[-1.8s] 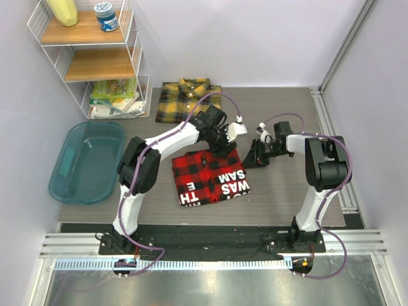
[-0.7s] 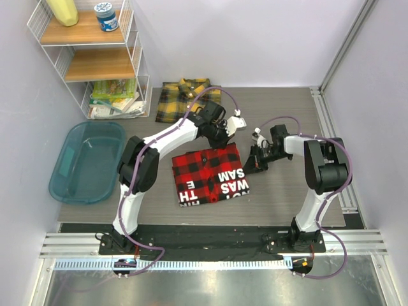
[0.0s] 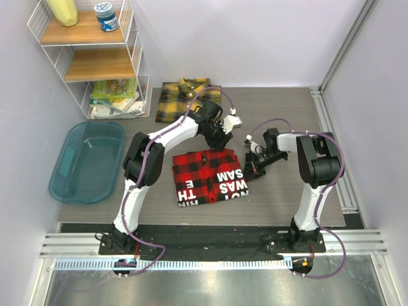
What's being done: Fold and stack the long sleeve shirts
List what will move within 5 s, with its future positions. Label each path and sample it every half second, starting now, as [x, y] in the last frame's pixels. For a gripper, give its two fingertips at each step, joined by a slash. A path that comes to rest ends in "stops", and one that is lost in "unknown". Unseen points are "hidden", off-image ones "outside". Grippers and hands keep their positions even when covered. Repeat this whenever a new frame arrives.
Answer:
robot's left gripper: [220, 145]/[223, 151] [229, 139]/[234, 150] [232, 146]/[235, 154] [231, 140]/[232, 141] [183, 126]/[190, 131] [175, 168]/[176, 168] [193, 160]/[195, 159] [182, 172]/[184, 171] [184, 176]/[187, 174] [186, 181]/[189, 179] [187, 177]/[187, 177]
robot's right gripper: [241, 182]/[241, 182] [241, 183]/[241, 183] [241, 183]/[241, 183] [241, 186]/[241, 186] [251, 177]/[257, 178] [238, 134]/[245, 129] [218, 137]/[224, 130] [199, 148]/[203, 140] [194, 152]/[196, 149] [193, 151]/[193, 151] [193, 153]/[193, 153]

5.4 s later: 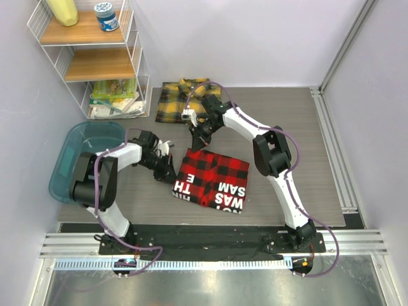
red and black plaid shirt: [212, 181] [208, 182] [206, 184] [205, 183] [203, 182] [203, 182] [202, 183] [235, 157] [258, 151] [247, 171] [244, 168]
robot's left gripper: [179, 184]/[179, 184] [169, 183]/[177, 178] [175, 172]/[181, 172] [188, 165]/[195, 167] [182, 156]/[193, 159] [180, 166]/[190, 169] [180, 166]/[190, 169] [174, 154]/[190, 159] [170, 155]/[185, 161] [160, 155]/[176, 157] [163, 160]/[178, 157]
robot's right gripper: [193, 151]/[193, 151] [191, 151]/[192, 151] [206, 150]/[212, 147] [228, 177]/[231, 178] [229, 162]/[237, 172] [219, 160]/[222, 166] [216, 165]/[217, 167] [240, 131]/[240, 131] [244, 147]/[244, 147] [227, 179]/[227, 178] [207, 163]/[216, 153]

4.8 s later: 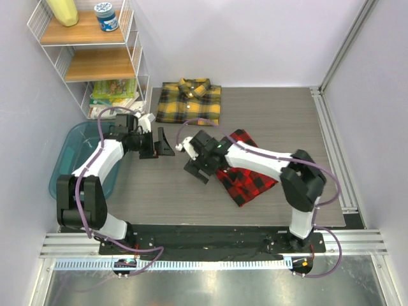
red and black plaid shirt: [244, 168] [244, 168] [245, 168] [244, 166] [232, 170] [227, 176] [225, 180] [221, 173] stops
robot's left gripper: [160, 156]/[175, 154] [192, 172]/[197, 170] [206, 167]/[211, 164] [206, 155]/[213, 152] [173, 160]/[182, 154] [191, 188]/[200, 186] [197, 164]/[198, 164] [177, 151]/[185, 150] [183, 162]/[191, 161] [188, 168]/[191, 167] [188, 162]/[188, 162]
robot's right gripper: [202, 178]/[213, 163] [229, 167]/[235, 163] [243, 158]/[248, 155] [251, 176]/[254, 176] [216, 164]/[220, 163] [240, 153]/[244, 151] [244, 180]/[249, 178] [247, 158]/[257, 158] [247, 159]/[254, 160] [246, 156]/[246, 156] [246, 149]/[246, 149]

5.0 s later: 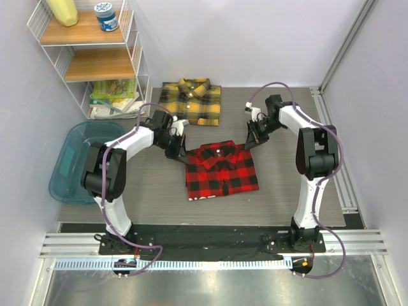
red and black plaid shirt: [221, 171] [218, 170] [218, 170] [219, 170] [225, 167] [227, 166] [226, 166] [225, 164] [224, 163] [227, 162] [233, 144]
robot's left gripper: [188, 162]/[188, 162] [183, 163]/[187, 163] [167, 130]/[183, 135] [166, 154]/[182, 154] [171, 168]/[184, 161] [165, 171]/[177, 159] [164, 175]/[176, 163] [180, 174]/[190, 162] [194, 170]/[202, 156] [206, 155]/[206, 155] [223, 130]/[223, 130]
robot's right gripper: [246, 149]/[246, 149] [244, 152]/[248, 152] [236, 143]/[242, 139] [224, 168]/[229, 166] [231, 161]/[236, 159] [198, 191]/[200, 185] [199, 189]/[199, 188] [198, 178]/[198, 178] [196, 174]/[196, 174] [203, 164]/[208, 158] [257, 144]/[274, 139]

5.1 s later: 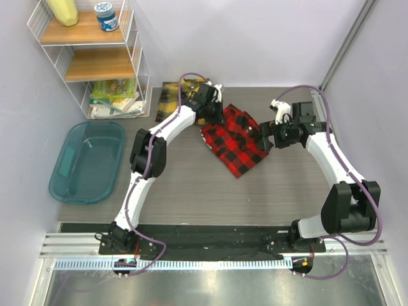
red and black plaid shirt: [235, 139] [233, 114] [227, 105] [220, 98] [216, 97] [208, 96] [198, 98] [189, 104] stops
robot's left gripper: [224, 123]/[225, 123] [224, 99]/[224, 99] [220, 92]/[220, 92] [219, 85]/[219, 85] [218, 78]/[218, 78] [206, 77]/[207, 77] [192, 77]/[193, 77] [159, 88]/[175, 94] [162, 94]/[179, 102] [165, 78]/[181, 84] [170, 106]/[183, 113]
robot's right gripper: [258, 148]/[275, 143] [260, 158]/[277, 153] [260, 158]/[277, 153] [259, 157]/[276, 153] [259, 156]/[276, 152] [259, 155]/[276, 151] [258, 155]/[275, 151] [257, 155]/[274, 151] [252, 145]/[268, 143] [235, 87]/[247, 90] [218, 105]/[226, 110]

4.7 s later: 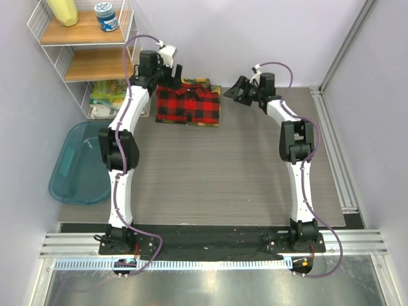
red and black plaid shirt: [188, 105] [188, 104] [188, 104] [189, 104] [189, 105] [188, 116] [189, 126] stops
yellow plaid shirt: [189, 103] [189, 103] [189, 103] [189, 103] [189, 103] [192, 107] [193, 115] stops
robot's left gripper: [166, 76]/[181, 82] [165, 106]/[179, 113] [155, 108]/[168, 113] [159, 116]/[168, 120] [164, 120]/[164, 120] [159, 134]/[159, 134] [155, 143]/[162, 145] [156, 114]/[165, 115] [157, 114]/[166, 114] [157, 113]/[167, 113] [158, 118]/[168, 117]
robot's right gripper: [224, 95]/[233, 99] [219, 113]/[226, 118] [211, 115]/[218, 119] [209, 118]/[214, 120] [210, 117]/[210, 117] [211, 135]/[211, 135] [214, 144]/[221, 145] [219, 110]/[227, 110] [213, 112]/[221, 113] [211, 109]/[217, 109] [212, 109]/[215, 110]

